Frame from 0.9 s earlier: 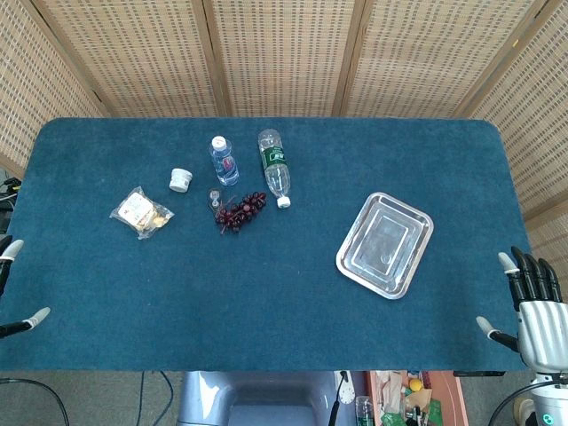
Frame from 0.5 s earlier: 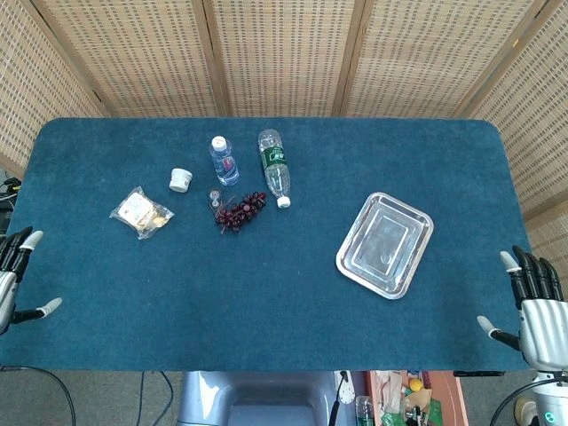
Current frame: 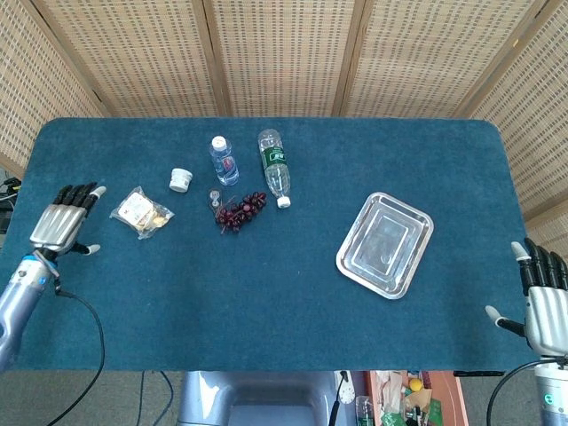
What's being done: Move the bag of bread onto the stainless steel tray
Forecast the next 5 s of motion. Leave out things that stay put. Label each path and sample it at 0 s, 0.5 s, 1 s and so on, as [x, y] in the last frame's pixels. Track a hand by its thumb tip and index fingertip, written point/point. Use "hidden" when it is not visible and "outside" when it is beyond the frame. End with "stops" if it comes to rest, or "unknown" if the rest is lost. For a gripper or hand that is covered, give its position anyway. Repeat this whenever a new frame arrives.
clear bag of bread: [142, 213] [144, 214] [176, 232] [240, 260] [277, 279] [280, 282] [280, 282] [280, 282] [286, 277] [359, 224] [376, 238]
left robot hand: [98, 248]/[105, 188] [140, 233]/[158, 182] [171, 252]/[190, 210] [231, 275]/[260, 244] [237, 263]/[273, 226] [144, 254]/[152, 195] [76, 264]/[55, 195] [78, 266]/[59, 200] [77, 266]/[59, 200] [81, 270]/[66, 203] [86, 272]/[72, 205]
right robot hand: [486, 307]/[513, 243] [499, 300]/[531, 237] [500, 301]/[534, 238] [507, 302]/[544, 239] [497, 303]/[525, 239] [425, 302]/[415, 252] [300, 301]/[275, 280] [264, 301]/[248, 289] [270, 303]/[261, 290] [342, 248]/[329, 236] [363, 247]/[343, 218]

